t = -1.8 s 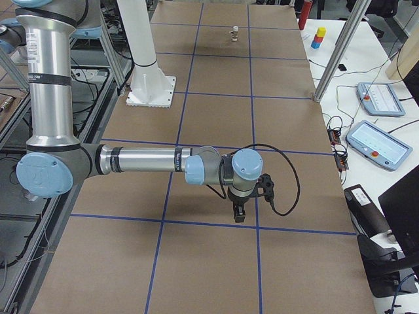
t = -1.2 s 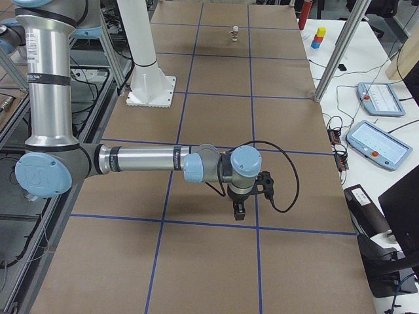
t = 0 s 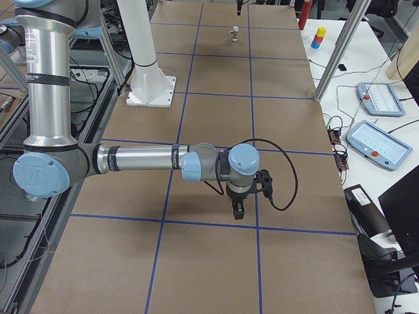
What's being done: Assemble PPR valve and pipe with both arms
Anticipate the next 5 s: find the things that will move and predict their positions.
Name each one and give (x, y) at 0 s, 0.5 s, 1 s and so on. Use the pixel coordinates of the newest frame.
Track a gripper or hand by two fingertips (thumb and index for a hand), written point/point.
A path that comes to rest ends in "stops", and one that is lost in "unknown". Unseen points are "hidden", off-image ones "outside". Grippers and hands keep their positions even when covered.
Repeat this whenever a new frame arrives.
white PPR valve with brass body: (234, 33) (234, 33) (234, 33) (234, 33) (234, 33) (234, 33) (234, 33) (234, 33) (234, 33) (235, 33) (237, 42)
robot's left gripper: (237, 13)/(236, 19) (238, 20)/(236, 27) (237, 24)/(236, 30) (234, 28)/(233, 35) (234, 29)/(232, 35) (234, 30)/(232, 36) (233, 31)/(232, 37) (233, 32)/(232, 37) (233, 33)/(232, 37) (234, 33)/(233, 36) (239, 32)/(238, 35)

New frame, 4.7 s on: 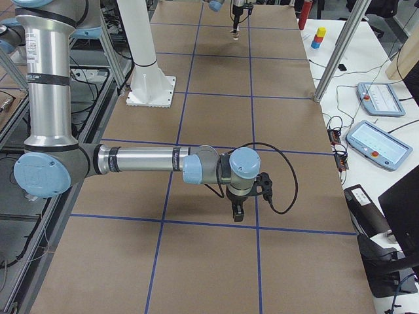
white PPR valve with brass body: (235, 33) (238, 47) (241, 62) (243, 76) (242, 82) (240, 86) (238, 88) stops
robot's left gripper: (234, 32)/(234, 35) (241, 34)/(241, 38) (242, 57)/(243, 61) (243, 73)/(244, 77) (241, 81)/(242, 85) (238, 84)/(239, 88) (238, 86)/(238, 90) (236, 87)/(236, 92) (237, 84)/(237, 92) (241, 76)/(242, 84) (242, 66)/(243, 73)
robot's right gripper: (233, 194)/(236, 216) (233, 194)/(236, 216) (233, 194)/(237, 216) (235, 194)/(238, 217) (236, 193)/(239, 215) (236, 193)/(239, 215) (236, 193)/(239, 215) (236, 193)/(240, 215) (239, 190)/(243, 212) (240, 187)/(246, 209) (243, 174)/(247, 194)

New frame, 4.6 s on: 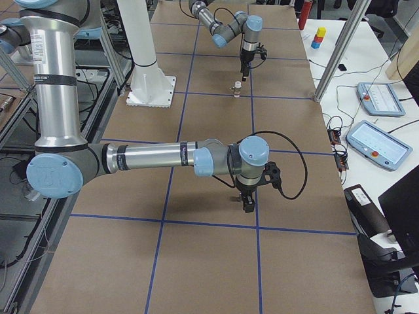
robot's left gripper: (241, 74)/(242, 82) (242, 65)/(244, 72) stops
robot's right gripper: (241, 186)/(246, 207) (243, 173)/(247, 193) (243, 183)/(248, 201) (243, 183)/(250, 201) (241, 186)/(247, 202) (238, 189)/(243, 204) (237, 192)/(242, 204) stops

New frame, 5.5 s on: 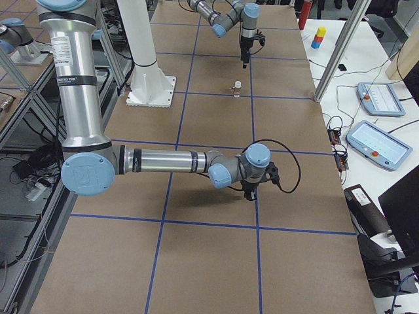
small metal pipe fitting: (248, 195) (267, 158) (260, 124) (250, 93) (243, 75) (242, 77) (241, 78) stops
robot's left gripper: (241, 63)/(243, 70) (241, 57)/(242, 63) (246, 40)/(244, 46) (245, 33)/(244, 38) stops
robot's right gripper: (244, 190)/(246, 196) (264, 155)/(266, 161) (266, 109)/(266, 114) (248, 79)/(247, 82) (241, 71)/(241, 74) (240, 73)/(240, 76) (239, 75)/(239, 78) stops

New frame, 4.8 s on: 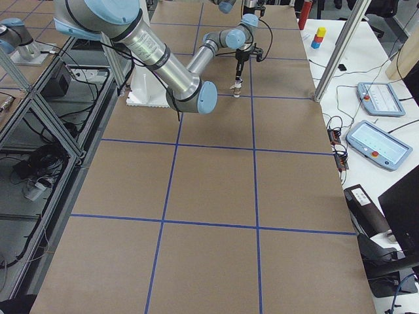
hand on the right: outside outside outside outside outside outside outside (32, 207)/(30, 213) (33, 218)/(29, 224) (34, 239)/(26, 245) (35, 259)/(24, 266)
robot's left gripper: (244, 33)/(243, 39) (244, 33)/(243, 39) (245, 33)/(243, 39) (245, 33)/(244, 39) (245, 33)/(243, 39) (245, 34)/(244, 39) (245, 34)/(244, 39) (247, 31)/(245, 36) (251, 16)/(247, 22) (248, 4)/(246, 9) outside/(242, 4)
robot's right gripper: (237, 78)/(237, 81) (238, 79)/(237, 82) (238, 79)/(237, 82) (238, 79)/(237, 82) (238, 79)/(238, 82) (238, 80)/(237, 83) (238, 78)/(237, 84) (245, 68)/(244, 78) (258, 101)/(261, 113) (257, 162)/(264, 181) (245, 192)/(249, 212)

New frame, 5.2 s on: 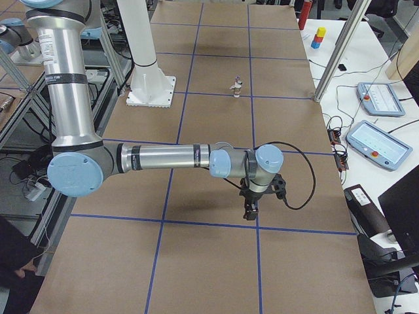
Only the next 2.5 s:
robot's right gripper: (240, 200)/(243, 222) (236, 207)/(239, 230) (233, 210)/(234, 233) (236, 196)/(235, 219) (237, 193)/(237, 216) (238, 193)/(237, 215)

